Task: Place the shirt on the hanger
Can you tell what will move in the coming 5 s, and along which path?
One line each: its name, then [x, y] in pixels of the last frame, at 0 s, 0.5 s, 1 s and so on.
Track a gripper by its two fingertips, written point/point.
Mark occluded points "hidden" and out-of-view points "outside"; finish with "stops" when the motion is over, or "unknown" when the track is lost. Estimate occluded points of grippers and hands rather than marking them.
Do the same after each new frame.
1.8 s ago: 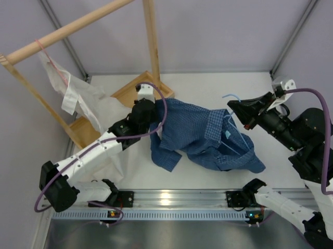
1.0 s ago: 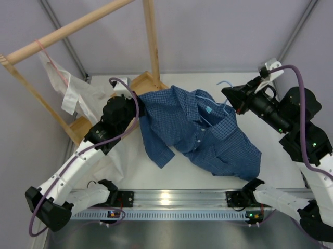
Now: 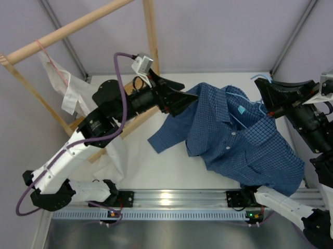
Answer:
blue checked shirt: [237, 139] [235, 145] [234, 145] [233, 146] [229, 145] [226, 143] [225, 148] [226, 151] [228, 153] [229, 154] [229, 156]
light blue wire hanger: [250, 108] [237, 107] [233, 108] [229, 109] [231, 115] [234, 115] [236, 125] [237, 130] [235, 134] [234, 135] [232, 137]
robot's left gripper: [186, 86]/[198, 96] [205, 105]/[224, 108] [207, 106]/[221, 108] [216, 107]/[216, 107] [217, 104]/[219, 104] [191, 97]/[210, 103] [210, 113]/[211, 136] [215, 125]/[213, 140] [202, 110]/[204, 128] [212, 118]/[209, 135] [214, 133]/[214, 133]
robot's right gripper: [256, 79]/[256, 79] [238, 79]/[238, 79] [234, 82]/[234, 82] [229, 85]/[229, 85] [224, 91]/[224, 91] [229, 88]/[229, 88] [228, 104]/[228, 104] [222, 112]/[222, 112] [225, 113]/[225, 113] [222, 118]/[222, 118] [221, 118]/[221, 118]

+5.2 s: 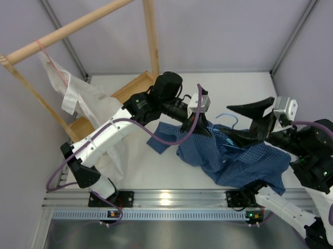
blue checked shirt: [229, 156] [221, 155] [216, 155] [213, 151] [211, 145] [208, 119] [192, 77] [168, 79] [158, 88] [150, 81] [147, 83]
light blue wire hanger: [231, 137] [216, 131] [210, 138] [213, 134] [219, 124] [213, 82] [188, 23] [166, 34] [148, 44] [132, 27] [134, 30]
robot's left gripper: [212, 134]/[212, 134] [198, 129]/[198, 129] [188, 135]/[188, 136] [188, 137]/[187, 137] [190, 108]/[190, 131] [141, 90]/[160, 101] [136, 137]/[152, 147] [130, 136]/[146, 146] [123, 130]/[140, 136] [126, 131]/[142, 138] [128, 131]/[144, 140]
robot's right gripper: [219, 126]/[226, 109] [254, 146]/[271, 130] [244, 159]/[253, 145] [234, 152]/[234, 152] [242, 146]/[242, 146] [234, 115]/[234, 115] [216, 43]/[216, 43] [185, 70]/[185, 70] [169, 67]/[169, 67] [151, 48]/[151, 48] [150, 50]/[150, 50]

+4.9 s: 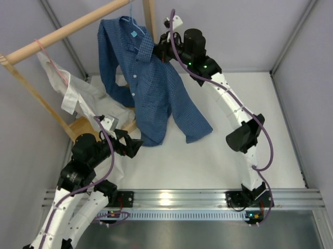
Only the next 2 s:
robot's left gripper: [128, 131]/[144, 140] [126, 127]/[141, 134] [121, 125]/[137, 129] [112, 125]/[130, 125] [111, 125]/[129, 125]
robot's right gripper: [150, 50]/[150, 50] [162, 66]/[177, 56] [230, 121]/[251, 118] [245, 130]/[268, 130] [245, 129]/[268, 130]

